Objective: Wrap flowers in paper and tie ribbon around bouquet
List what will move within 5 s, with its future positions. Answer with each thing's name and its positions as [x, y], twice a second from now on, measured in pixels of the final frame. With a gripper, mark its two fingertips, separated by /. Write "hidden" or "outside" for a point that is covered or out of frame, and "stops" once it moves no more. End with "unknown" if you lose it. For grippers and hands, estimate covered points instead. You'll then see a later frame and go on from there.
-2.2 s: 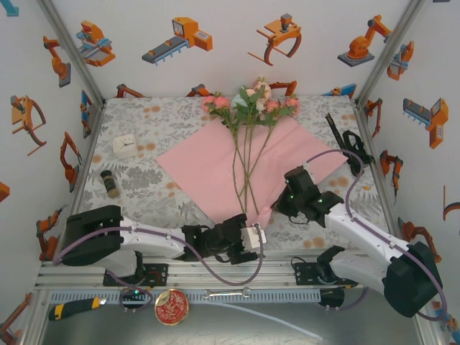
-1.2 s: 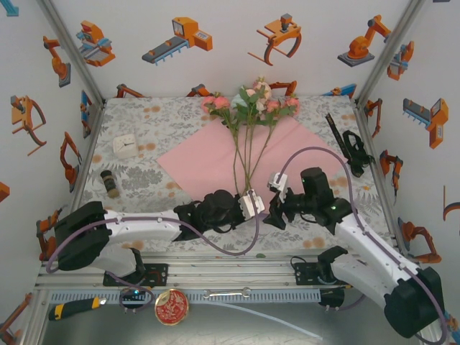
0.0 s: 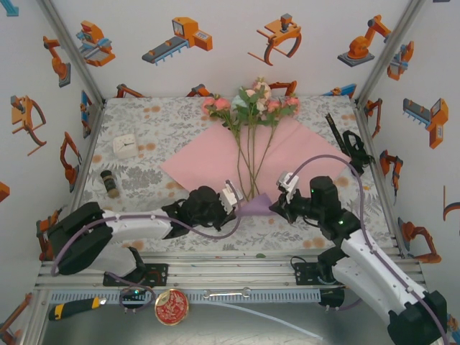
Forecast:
pink and purple wrapping paper: [255, 166] [256, 170] [258, 175] [258, 178] [257, 178] [255, 177] stops
robot's left gripper: [241, 210]/[241, 210] [238, 211]/[243, 219] [242, 209]/[247, 216] [242, 202]/[242, 202] [242, 200]/[242, 200] [241, 198]/[241, 198] [230, 196]/[235, 199] [235, 189]/[243, 194] [237, 204]/[242, 207] [223, 205]/[229, 206] [204, 206]/[212, 208]
robot's right gripper: [268, 200]/[268, 200] [271, 195]/[271, 195] [263, 190]/[266, 187] [264, 175]/[266, 173] [278, 166]/[286, 165] [277, 200]/[283, 202] [272, 195]/[280, 198] [271, 195]/[280, 197] [264, 192]/[272, 194] [272, 207]/[282, 210] [295, 207]/[305, 211]

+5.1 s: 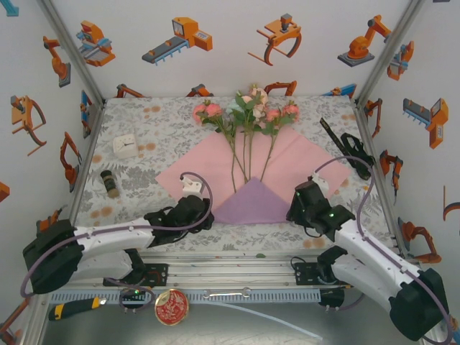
robot's left gripper: [201, 204]/[212, 205] [153, 183]/[167, 176] [182, 184]/[198, 180] [227, 212]/[232, 215] [229, 213]/[232, 215] [233, 208]/[237, 210] [234, 205]/[234, 205] [228, 202]/[232, 204] [248, 206]/[250, 208] [211, 195]/[214, 196] [245, 204]/[247, 205]
robot's right gripper: [293, 205]/[304, 208] [262, 188]/[276, 187] [259, 186]/[278, 183] [271, 193]/[276, 193] [279, 192]/[279, 192] [276, 189]/[288, 189] [275, 191]/[285, 192] [267, 210]/[277, 212] [265, 208]/[275, 209] [270, 208]/[281, 210] [270, 208]/[281, 209]

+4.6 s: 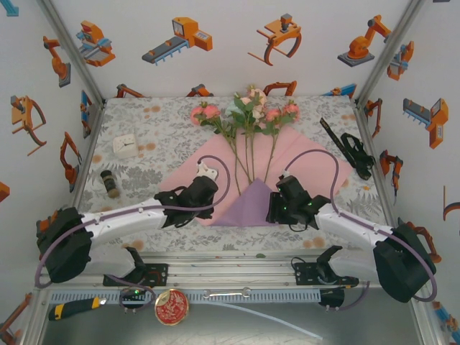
pink and purple wrapping paper: [256, 178] [256, 178] [257, 178] [257, 178] [257, 178] [257, 178] [259, 178] [260, 178] [264, 175] [269, 175] [275, 176]
robot's left gripper: [209, 195]/[213, 196] [242, 209]/[244, 210] [229, 212]/[229, 212] [224, 211]/[224, 211] [201, 196]/[208, 196] [143, 190]/[155, 180] [180, 185]/[188, 178] [193, 181]/[193, 181] [196, 170]/[196, 170] [211, 158]/[211, 158] [222, 156]/[222, 156]
robot's right gripper: [270, 208]/[281, 210] [271, 208]/[282, 209] [281, 206]/[294, 209] [306, 207]/[318, 215] [296, 195]/[310, 201] [251, 189]/[266, 188] [248, 189]/[263, 187] [247, 189]/[261, 187] [244, 201]/[252, 200] [244, 200]/[252, 199] [241, 207]/[256, 204]

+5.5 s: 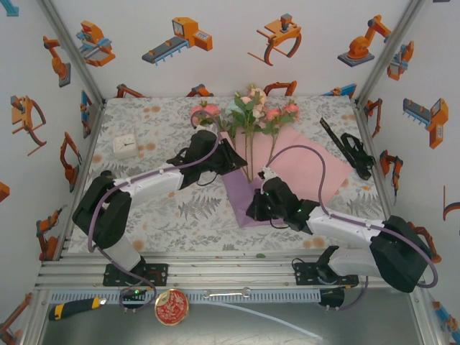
robot's left gripper: [235, 156]/[241, 152] [210, 144]/[223, 140] [217, 159]/[224, 158] [222, 153]/[228, 152] [213, 137]/[219, 136] [205, 130]/[209, 129] [222, 158]/[222, 158] [222, 140]/[222, 140] [210, 121]/[210, 121] [220, 152]/[220, 152] [213, 140]/[214, 140]
robot's right gripper: [249, 202]/[250, 201] [256, 206]/[265, 206] [265, 202]/[279, 203] [233, 199]/[246, 197] [243, 202]/[252, 202] [240, 190]/[248, 189] [240, 192]/[243, 192] [247, 202]/[251, 202] [241, 188]/[247, 188] [238, 194]/[242, 194] [241, 189]/[248, 189]

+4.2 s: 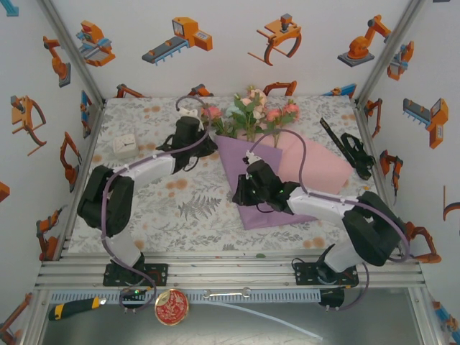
pink and purple wrapping paper: [280, 178] [280, 178] [280, 178] [280, 178] [280, 178] [279, 178] [279, 177] [276, 176] [275, 175] [268, 172] [261, 169]
robot's left gripper: [213, 136]/[213, 136] [222, 143]/[222, 143] [215, 136]/[217, 136] [267, 181]/[268, 182] [271, 188]/[272, 189] [271, 188]/[271, 188] [270, 187]/[270, 187] [271, 186]/[271, 186] [270, 186]/[271, 186] [269, 182]/[270, 182] [239, 162]/[242, 162]
robot's right gripper: [235, 188]/[240, 188] [241, 197]/[244, 197] [259, 169]/[270, 171] [344, 176]/[360, 193] [335, 176]/[349, 189] [323, 168]/[334, 182] [322, 185]/[333, 201] [316, 200]/[323, 210] [316, 199]/[316, 199] [291, 182]/[291, 182] [286, 177]/[286, 177]

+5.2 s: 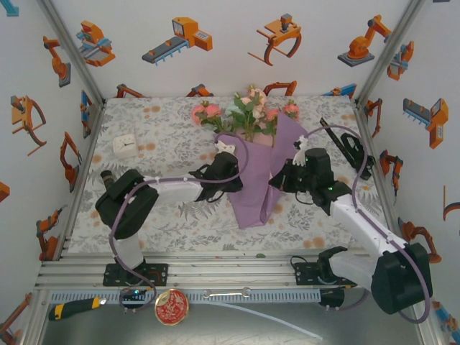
pink and purple wrapping paper: [258, 167] [251, 166] [250, 167] [251, 167] [252, 167] [249, 167] [241, 168] [240, 171] [239, 174] [240, 176] [241, 179]
robot's left gripper: [239, 173]/[242, 173] [240, 171]/[241, 171] [217, 162]/[226, 155] [232, 164]/[232, 164] [234, 160]/[234, 160] [225, 164]/[225, 164] [215, 174]/[215, 174] [212, 179]/[212, 179] [208, 172]/[211, 170] [226, 211]/[226, 211] [224, 212]/[224, 212]
robot's right gripper: [274, 171]/[274, 171] [244, 182]/[246, 182] [244, 183]/[245, 183] [245, 183]/[258, 180] [252, 204]/[276, 199] [255, 203]/[278, 199] [247, 203]/[267, 196] [239, 202]/[242, 201] [233, 208]/[236, 207] [244, 201]/[248, 201] [268, 175]/[271, 176]

